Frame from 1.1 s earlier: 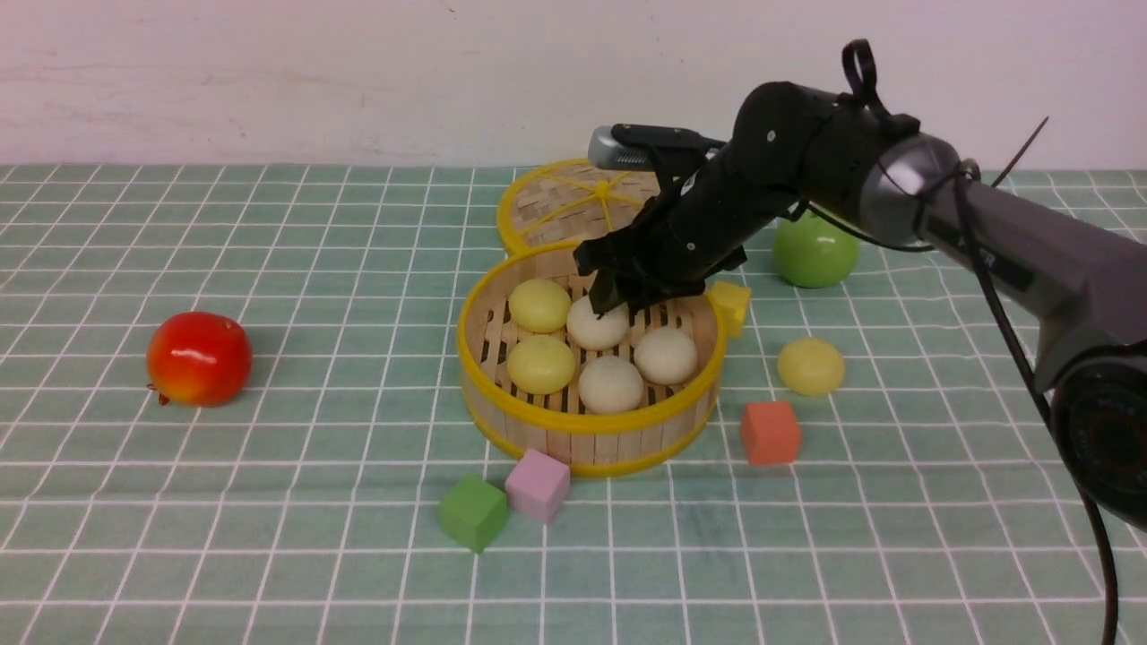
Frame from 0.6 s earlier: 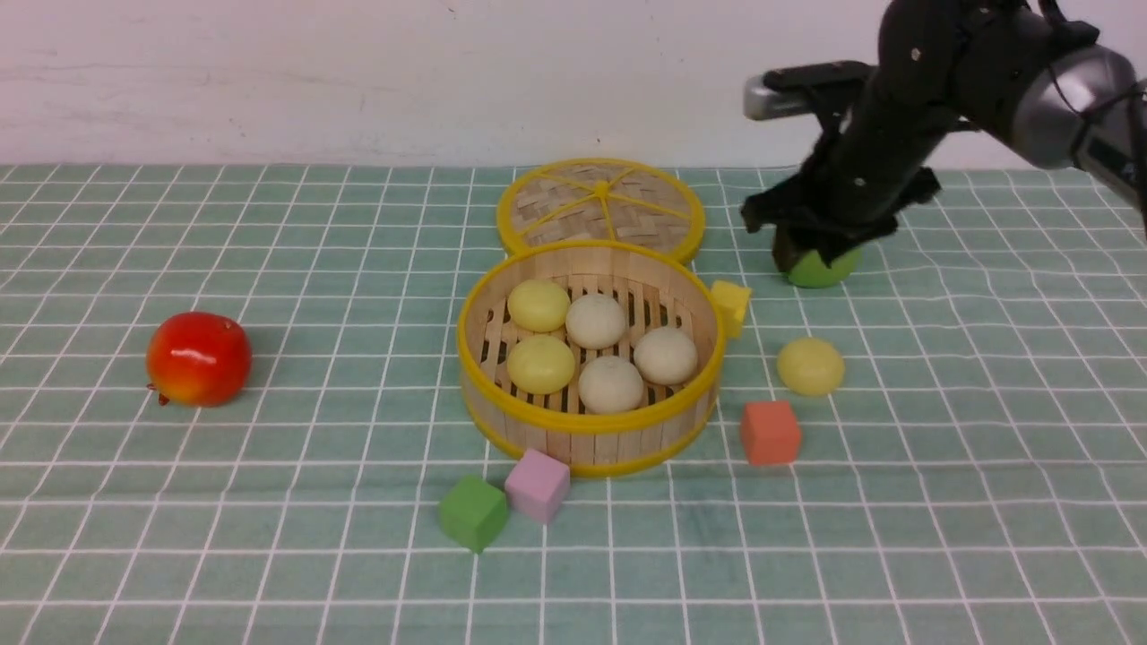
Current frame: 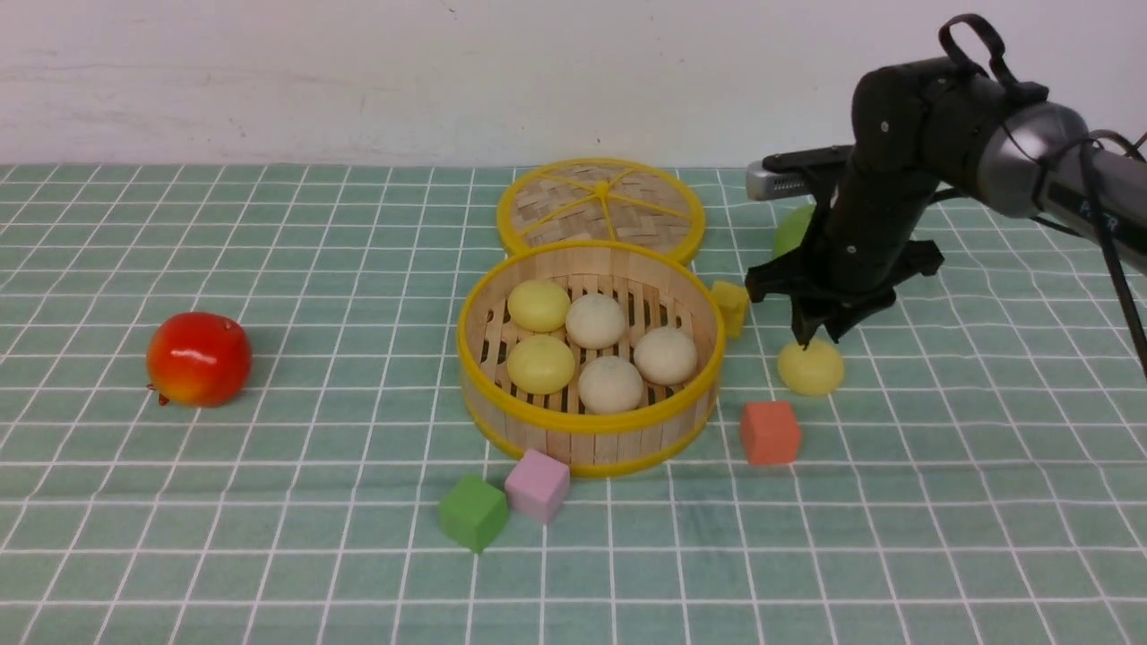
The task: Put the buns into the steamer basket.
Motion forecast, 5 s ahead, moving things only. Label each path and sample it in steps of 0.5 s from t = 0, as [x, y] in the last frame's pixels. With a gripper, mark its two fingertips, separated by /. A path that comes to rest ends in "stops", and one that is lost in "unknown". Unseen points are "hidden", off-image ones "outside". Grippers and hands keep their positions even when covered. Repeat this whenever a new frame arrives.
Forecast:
yellow bun: [810, 367] [808, 368] [783, 325] [729, 246] [697, 270] [664, 294] [649, 305] stops
robot's right gripper: [795, 339]/[825, 334] [801, 364]/[831, 358] [796, 337]/[798, 337] [692, 227]/[694, 228] [658, 289]/[665, 289] [695, 192]/[741, 187] [964, 197]/[964, 197] outside outside outside outside

